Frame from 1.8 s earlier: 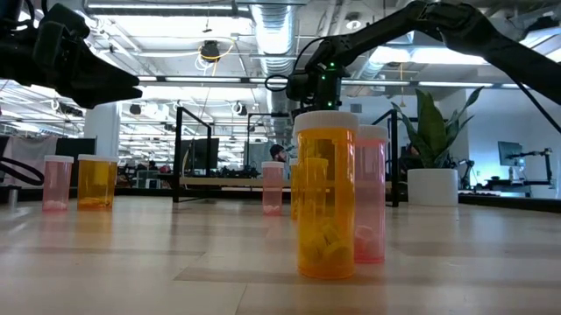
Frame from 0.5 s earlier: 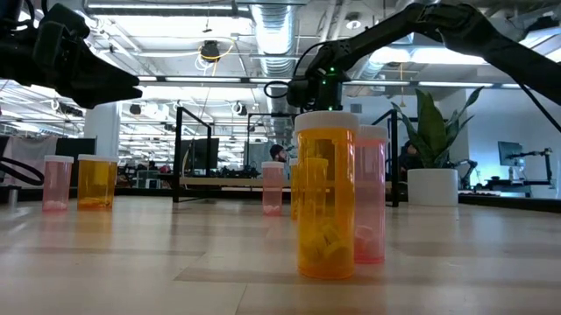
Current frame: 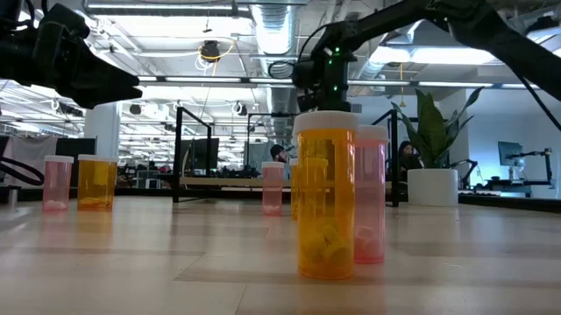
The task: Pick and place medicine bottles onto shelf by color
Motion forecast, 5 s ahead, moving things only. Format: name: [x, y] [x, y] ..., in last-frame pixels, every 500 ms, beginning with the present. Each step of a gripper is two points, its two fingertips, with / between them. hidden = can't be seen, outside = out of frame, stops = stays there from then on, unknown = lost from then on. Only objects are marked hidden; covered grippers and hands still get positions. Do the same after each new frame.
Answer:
robot's right gripper: [332, 147]/[330, 147] [344, 94]/[349, 99] [380, 93]/[389, 98] [407, 74]/[407, 85] [353, 88]/[351, 104] [318, 108]/[319, 123] [306, 129]/[305, 140] [310, 128]/[306, 141] [308, 149]/[304, 161] [303, 172]/[300, 183] [301, 178]/[300, 189]

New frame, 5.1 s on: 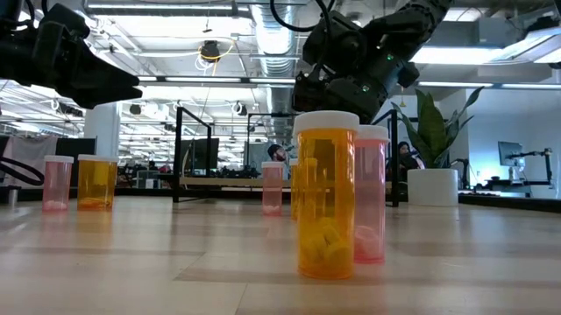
orange medicine bottle: [317, 186] [317, 186] hidden hidden hidden [278, 146] [282, 149] [286, 155] [287, 157] [287, 160] [289, 163]
robot's right gripper: [300, 178]/[300, 189] [302, 180]/[302, 189] [305, 176]/[305, 185] [311, 134]/[312, 141] [301, 102]/[304, 103] [273, 130]/[280, 131] [273, 146]/[281, 147] [281, 154]/[290, 155] [280, 153]/[289, 153] [277, 159]/[286, 159] [279, 159]/[288, 159]

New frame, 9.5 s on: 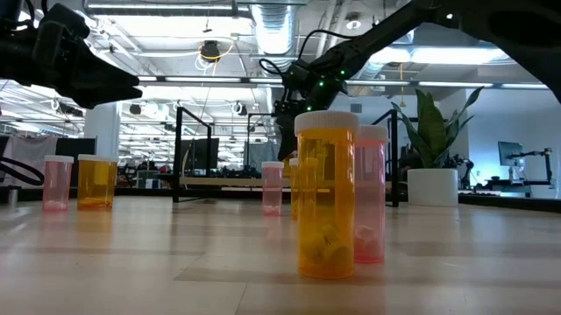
robot's right gripper: [277, 157]/[286, 158] [278, 157]/[286, 158] [278, 158]/[286, 158] [278, 158]/[286, 158] [279, 159]/[287, 159] [279, 159]/[287, 159] [278, 158]/[287, 159] [278, 158]/[290, 160] [285, 140]/[298, 145] [314, 99]/[328, 109] [356, 66]/[369, 76]

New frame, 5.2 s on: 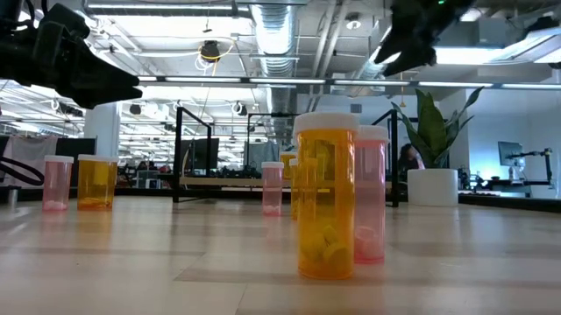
pink medicine bottle: [273, 188] [273, 188] [273, 188] [273, 188] [273, 188] [272, 188] [272, 188] [272, 187] [266, 165] [250, 112] [238, 79]
robot's left gripper: [141, 96]/[138, 86] [141, 96]/[138, 86] [141, 96]/[138, 86] [141, 96]/[138, 86] [141, 96]/[138, 86] [141, 96]/[138, 86] [141, 96]/[138, 86] [141, 96]/[138, 86] [141, 96]/[138, 86] [141, 96]/[138, 86] [137, 85]/[145, 74]
robot's right gripper: [373, 61]/[383, 74] [396, 31]/[392, 56] [339, 36]/[334, 60] [283, 80]/[285, 94] [256, 144]/[256, 152] [261, 168]/[261, 174] [265, 174]/[265, 179] [267, 174]/[265, 178] [263, 153]/[263, 158] [249, 96]/[250, 105] [233, 51]/[235, 62]

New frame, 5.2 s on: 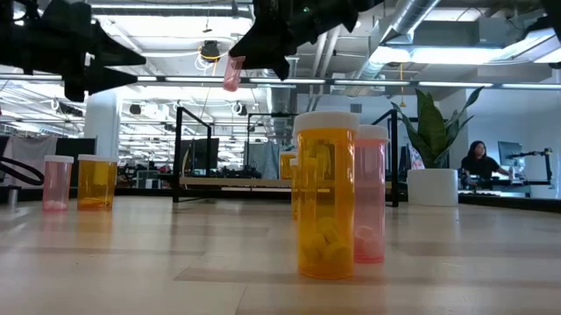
pink medicine bottle: [234, 71] [229, 66] [245, 64] [261, 62] [275, 60] [273, 43] [266, 31] [259, 22] [259, 20] [259, 19] [260, 29]
robot's left gripper: [138, 80]/[146, 64] [131, 87]/[142, 63] [157, 35]/[157, 0] [212, 15]/outside [239, 31]/[251, 7] [249, 45]/[262, 25] [255, 37]/[266, 15] [257, 29]/[266, 12] [261, 24]/[265, 15] [262, 22]/[265, 16] [257, 31]/[260, 26]
robot's right gripper: [230, 54]/[233, 65] [226, 46]/[229, 59] [226, 41]/[229, 55] [252, 40]/[255, 53] [270, 45]/[271, 56] [269, 25]/[269, 37] [264, 13]/[264, 25] [258, 1]/[258, 14] outside/[257, 12] outside/[259, 15] outside/[295, 18]

